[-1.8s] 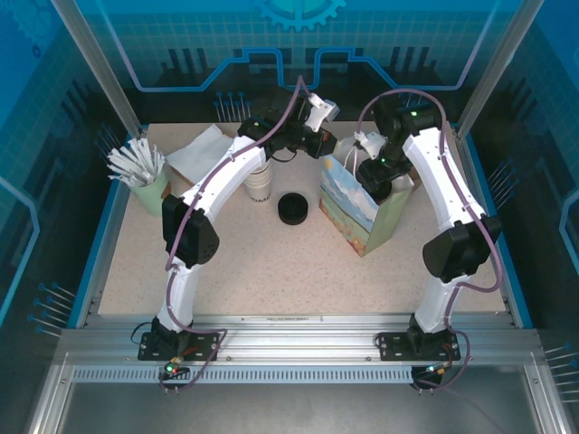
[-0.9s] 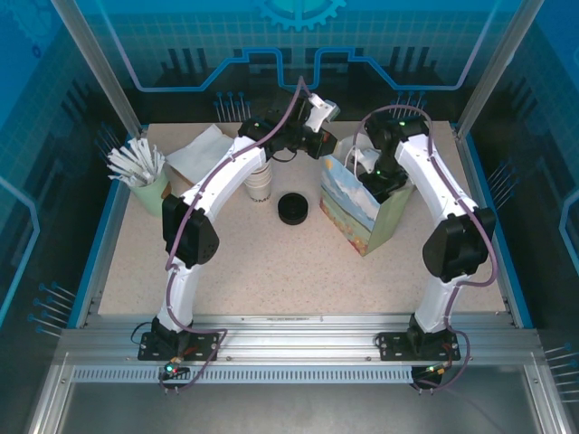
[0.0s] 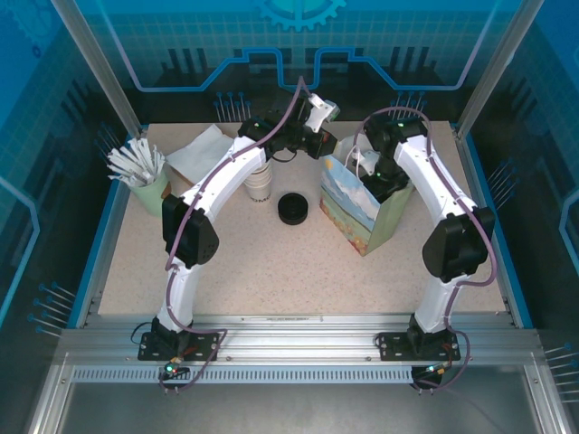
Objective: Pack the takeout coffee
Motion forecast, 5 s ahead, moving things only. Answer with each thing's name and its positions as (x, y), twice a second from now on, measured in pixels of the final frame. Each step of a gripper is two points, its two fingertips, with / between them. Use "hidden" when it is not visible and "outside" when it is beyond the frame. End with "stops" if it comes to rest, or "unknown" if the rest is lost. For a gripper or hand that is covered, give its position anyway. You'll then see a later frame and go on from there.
robot's right gripper: (368, 205)/(385, 195) (367, 206)/(384, 196) (367, 208)/(383, 198) (367, 208)/(383, 198) (366, 208)/(383, 198) (365, 208)/(382, 198) (365, 208)/(382, 198) (366, 209)/(382, 199) (365, 210)/(381, 201) (364, 212)/(380, 203) (364, 216)/(380, 206)

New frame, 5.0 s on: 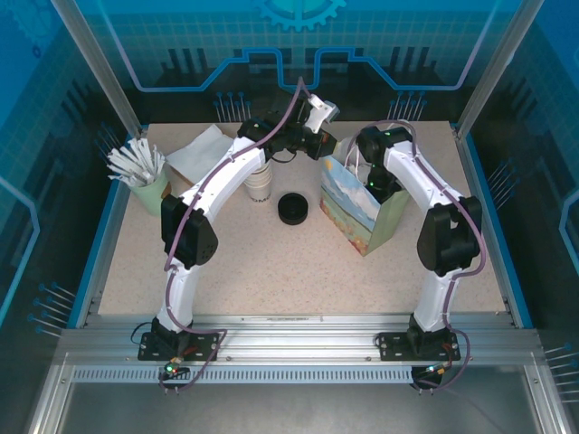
robot's left gripper: (336, 147)/(337, 147) (336, 147)/(336, 147) (336, 147)/(336, 147) (336, 147)/(336, 147) (336, 147)/(337, 147) (336, 147)/(336, 148) (337, 148)/(337, 148) (337, 148)/(337, 148) (337, 148)/(337, 148) (332, 133)/(345, 140) (209, 127)/(228, 126)
robot's right gripper: (364, 216)/(380, 206) (364, 217)/(380, 208) (364, 217)/(380, 209) (364, 219)/(379, 211) (363, 220)/(379, 211) (361, 218)/(380, 205) (358, 210)/(379, 198) (357, 187)/(379, 174) (366, 164)/(393, 151) (366, 159)/(398, 140) (283, 194)/(303, 164)

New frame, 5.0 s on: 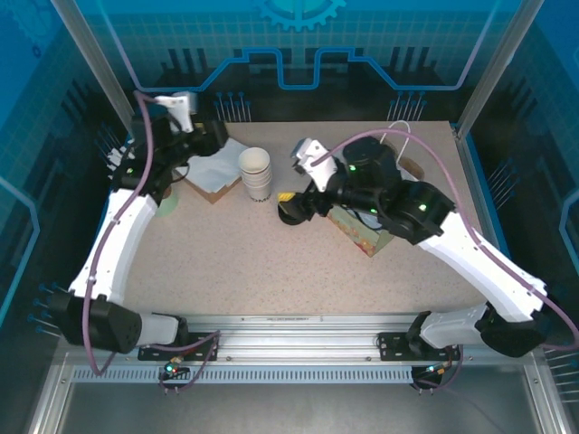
white wrapped straw: hidden hidden hidden (150, 164) (150, 162) (150, 161) (154, 144) (216, 114) (321, 118) (338, 121) (341, 120)
robot's left gripper: (206, 128)/(226, 126) (146, 154)/(164, 146) (137, 148)/(150, 140) (144, 146)/(153, 139) (147, 145)/(151, 142) (147, 141)/(148, 140) (131, 116)/(132, 116) (188, 69)/(188, 69) (334, 89)/(335, 89) (346, 103)/(347, 103) (340, 83)/(340, 84)
robot's right gripper: (282, 194)/(302, 165) (269, 209)/(286, 180) (270, 208)/(287, 180) (268, 211)/(284, 184) (267, 214)/(284, 188) (266, 214)/(282, 188) (266, 215)/(282, 189) (310, 188)/(336, 162) (376, 178)/(412, 160) (371, 183)/(405, 165) (371, 183)/(404, 166)

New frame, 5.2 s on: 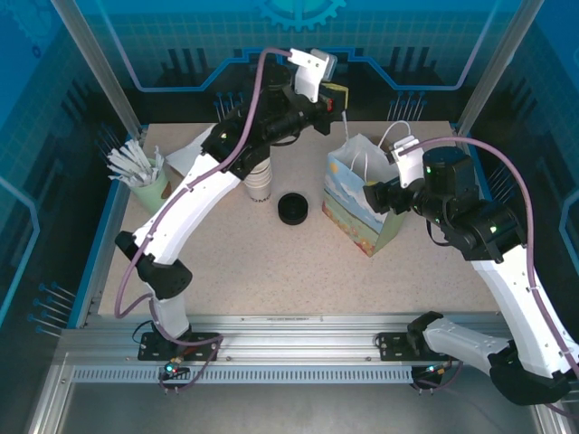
robot's left gripper: (346, 92)/(346, 92) (353, 126)/(359, 129) (265, 129)/(278, 129) (205, 151)/(222, 145) (207, 159)/(228, 154) (209, 164)/(225, 162) (210, 165)/(222, 163) (210, 163)/(219, 161) (209, 161)/(216, 160) stops
robot's right gripper: (371, 184)/(405, 167) (372, 185)/(406, 169) (317, 203)/(340, 178) (276, 213)/(295, 186) (279, 210)/(300, 182) (280, 210)/(300, 183) (280, 211)/(301, 183) (279, 212)/(300, 185) stops

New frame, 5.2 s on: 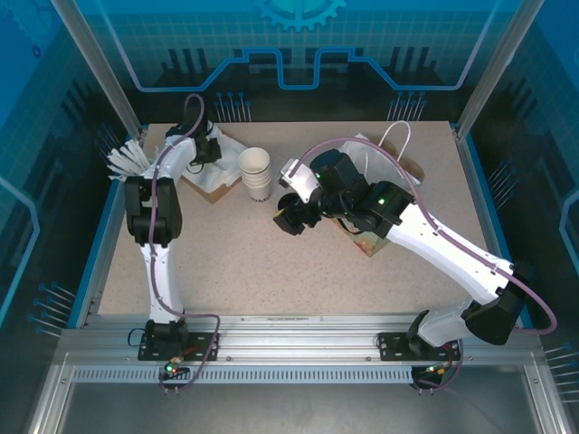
white paper napkin: (209, 158) (224, 138) (240, 117) (262, 120) (289, 139) (310, 155) (334, 150) (372, 125) (402, 103) (397, 118) (391, 131)
robot's left gripper: (207, 158)/(210, 157) (200, 138)/(200, 138) (206, 109)/(206, 109) (275, 146)/(276, 146) (297, 158)/(298, 159) (303, 161)/(303, 161) (309, 158)/(315, 170) (310, 163)/(318, 177) (309, 166)/(317, 181) (309, 168)/(317, 182) (308, 172)/(316, 186)
robot's right gripper: (278, 215)/(298, 188) (278, 214)/(298, 188) (302, 182)/(326, 159) (323, 168)/(349, 139) (301, 152)/(326, 125) (303, 131)/(315, 123) (334, 118)/(334, 118) (397, 77)/(397, 77) (426, 61)/(427, 60) (414, 79)/(414, 79) (398, 94)/(399, 94)

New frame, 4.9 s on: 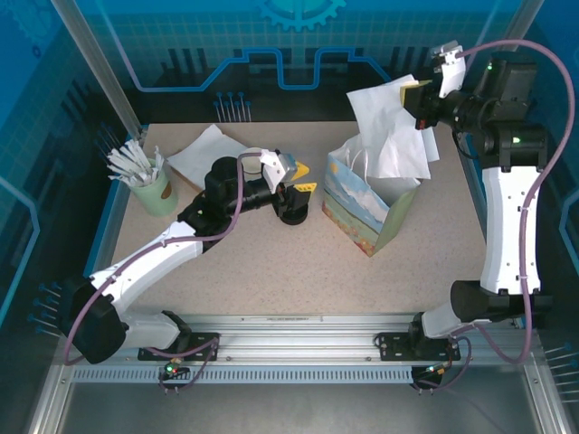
white paper napkin: (393, 128) (383, 144) (376, 159) (373, 161) (371, 167) (372, 172) stops
robot's right gripper: (402, 91)/(403, 91) (387, 111)/(387, 111) (369, 143)/(369, 143) (378, 155)/(378, 155) (375, 167)/(375, 167) (374, 172)/(377, 172) (378, 170)/(380, 170) (382, 171)/(394, 171) (376, 149)/(391, 147) (376, 156)/(379, 156) (367, 170)/(369, 170)

